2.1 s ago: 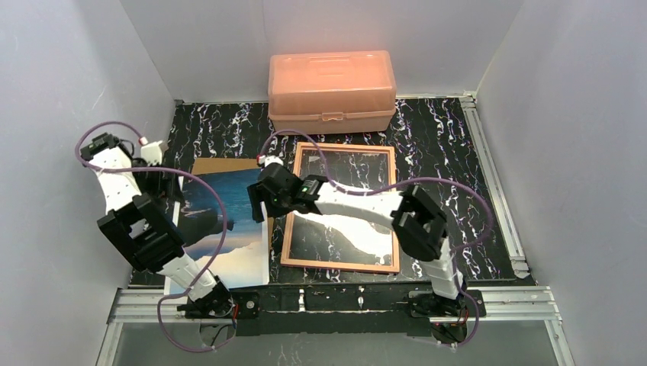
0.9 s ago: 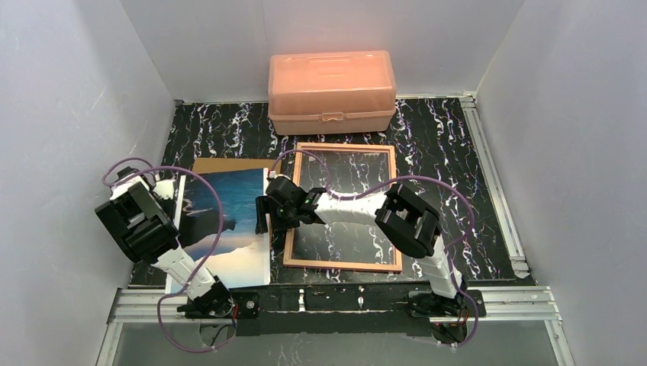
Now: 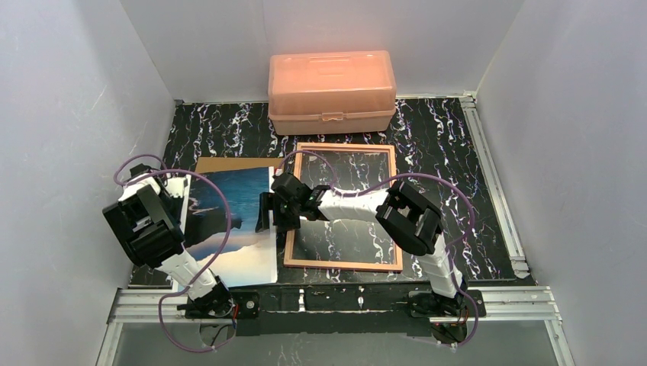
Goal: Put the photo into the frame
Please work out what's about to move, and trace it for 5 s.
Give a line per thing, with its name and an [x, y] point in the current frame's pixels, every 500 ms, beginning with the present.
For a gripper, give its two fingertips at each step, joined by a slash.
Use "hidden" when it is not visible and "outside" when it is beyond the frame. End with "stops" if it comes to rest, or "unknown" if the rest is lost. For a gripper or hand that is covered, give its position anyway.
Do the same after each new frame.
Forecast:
seascape photo: [227, 225] [229, 225] [229, 225] [229, 225] [228, 225] [231, 225] [231, 225] [231, 213] [232, 194] [248, 148] [257, 154]
robot's left gripper: [180, 234]/[180, 234] [182, 234]/[182, 234] [182, 234]/[182, 234] [182, 234]/[182, 234] [182, 234]/[182, 234] [183, 233]/[183, 233] [185, 233]/[185, 233] [190, 227]/[192, 227] [166, 171]/[195, 175] [206, 166]/[231, 195] [202, 158]/[224, 184]
robot's right gripper: [257, 230]/[278, 230] [261, 242]/[284, 242] [258, 247]/[280, 249] [258, 246]/[279, 249] [254, 241]/[273, 245] [255, 242]/[273, 247] [260, 247]/[274, 253] [261, 243]/[263, 244] [247, 203]/[247, 203] [270, 123]/[270, 123] [273, 127]/[273, 128]

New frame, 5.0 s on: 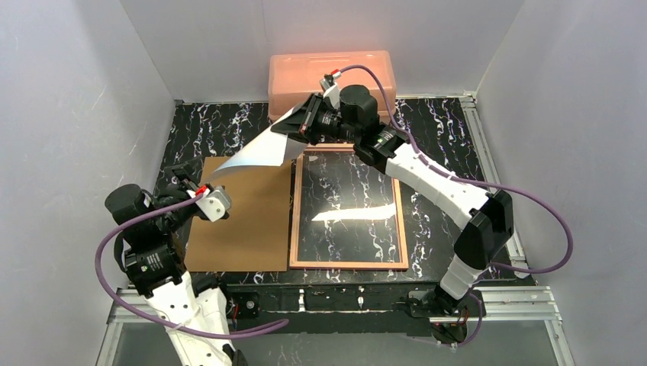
seascape photo: [257, 154] [259, 158] [261, 164] [276, 173] [280, 194] [278, 193] [277, 189] [276, 185] [278, 171] [295, 169] [339, 197]
robot's left gripper: [202, 158]/[224, 184] [209, 157]/[224, 176] [224, 171]/[224, 171] [225, 173]/[225, 173] [225, 170]/[225, 170] [225, 169]/[225, 169] [225, 170]/[225, 170] [223, 166]/[224, 167] [180, 124]/[215, 143] [160, 128]/[196, 129] [179, 157]/[211, 160]
robot's right gripper: [273, 127]/[273, 128] [266, 134]/[266, 134] [265, 134]/[266, 136] [303, 148]/[317, 142] [324, 186]/[330, 151] [304, 232]/[307, 196] [297, 206]/[303, 186] [297, 195]/[297, 194] [302, 171]/[302, 171] [327, 160]/[327, 160] [358, 176]/[358, 176]

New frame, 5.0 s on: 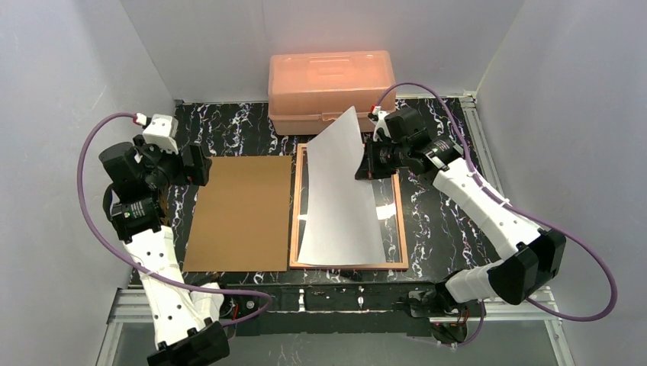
robot's left gripper: [177, 156]/[210, 158] [188, 170]/[218, 174] [190, 173]/[220, 177] [190, 173]/[220, 178] [191, 173]/[220, 178] [191, 174]/[221, 179] [192, 174]/[221, 180] [193, 177]/[222, 182] [195, 186]/[222, 190] [164, 201]/[187, 201] [169, 218]/[183, 218]
robot's right gripper: [356, 176]/[356, 176] [366, 176]/[366, 176] [366, 177]/[366, 177] [365, 176]/[365, 176] [364, 180]/[364, 180] [364, 180]/[364, 180] [361, 180]/[376, 180] [370, 177]/[392, 175] [373, 174]/[396, 172] [284, 209]/[307, 202] [264, 225]/[290, 218]

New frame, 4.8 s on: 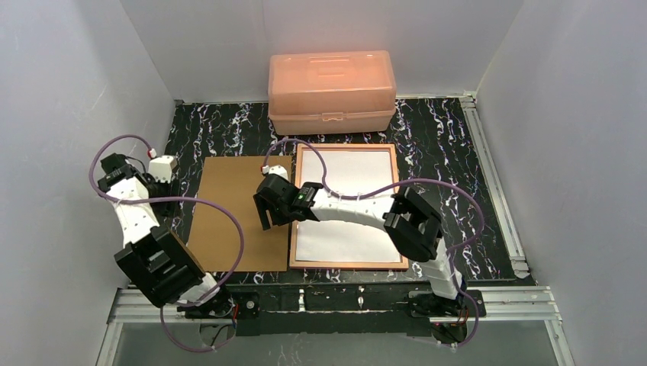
brown backing board: [242, 212] [242, 212] [242, 212] [239, 212] [239, 210] [248, 208] [261, 210] [269, 212] stops
robot's left gripper: [166, 214]/[180, 214] [179, 223]/[186, 222] [186, 220]/[192, 219] [190, 220]/[191, 220] [192, 218]/[192, 218] [201, 216]/[201, 216] [219, 213]/[219, 213] stops
robot's right gripper: [264, 223]/[287, 215] [264, 222]/[291, 216] [266, 217]/[293, 213] [259, 214]/[286, 214] [259, 206]/[285, 209] [261, 195]/[285, 202] [286, 199]/[308, 209] [302, 204]/[325, 214] [305, 212]/[325, 220] [303, 216]/[321, 223] [301, 217]/[317, 224]

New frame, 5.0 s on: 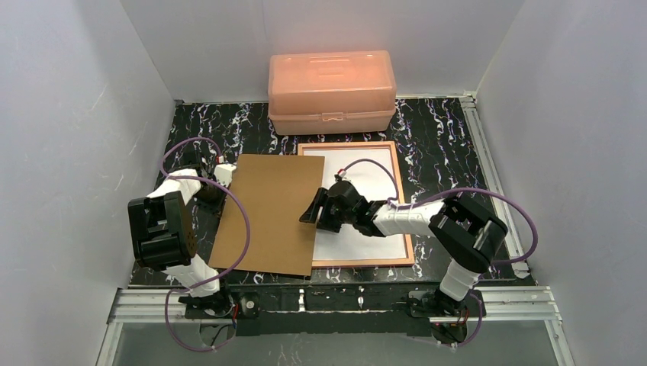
brown backing board: [269, 212] [265, 210] [261, 206] [255, 186] [257, 169] [259, 152] [259, 160] [263, 172] [269, 185] [271, 191] [268, 192]
robot's left gripper: [222, 217]/[222, 217] [219, 217]/[219, 217] [219, 217]/[219, 217] [210, 156]/[233, 180] [230, 207]/[242, 241] [233, 199]/[239, 220] [232, 191]/[232, 191] [233, 193]/[233, 193] [239, 206]/[239, 206] stops
robot's right gripper: [301, 217]/[316, 224] [302, 217]/[306, 220] [289, 214]/[289, 214] [284, 196]/[284, 196] [296, 162]/[296, 162] [293, 165]/[293, 165] [290, 168]/[292, 173] [301, 183]/[318, 171] [335, 201]/[342, 166] [317, 219]/[317, 193] [309, 199]/[309, 199]

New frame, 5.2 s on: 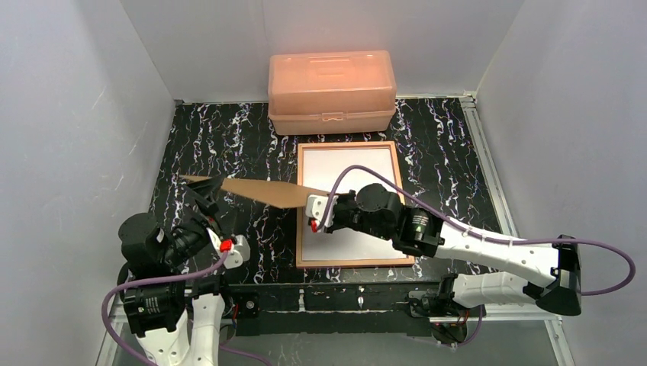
brown backing board: [265, 191] [278, 151] [317, 157] [327, 181] [340, 198] [342, 200] [348, 195] [354, 179] [361, 171] [380, 176] [368, 171]
robot's left gripper: [223, 175]/[239, 205] [171, 130]/[211, 149] [196, 154]/[229, 168] [226, 192]/[247, 206] [238, 207]/[254, 224] [246, 207]/[259, 226] [252, 210]/[263, 227] [257, 211]/[266, 227] [277, 208]/[291, 218] [297, 202]/[312, 209] [300, 201]/[306, 204]
robot's right gripper: [314, 199]/[314, 198] [308, 166]/[308, 166] [349, 158]/[349, 158] [359, 167]/[359, 167] [370, 181]/[370, 181] [371, 183]/[371, 183] [378, 172]/[378, 172] [387, 163]/[387, 163] [396, 153]/[396, 154] [407, 163]/[408, 163] [400, 158]/[400, 158]

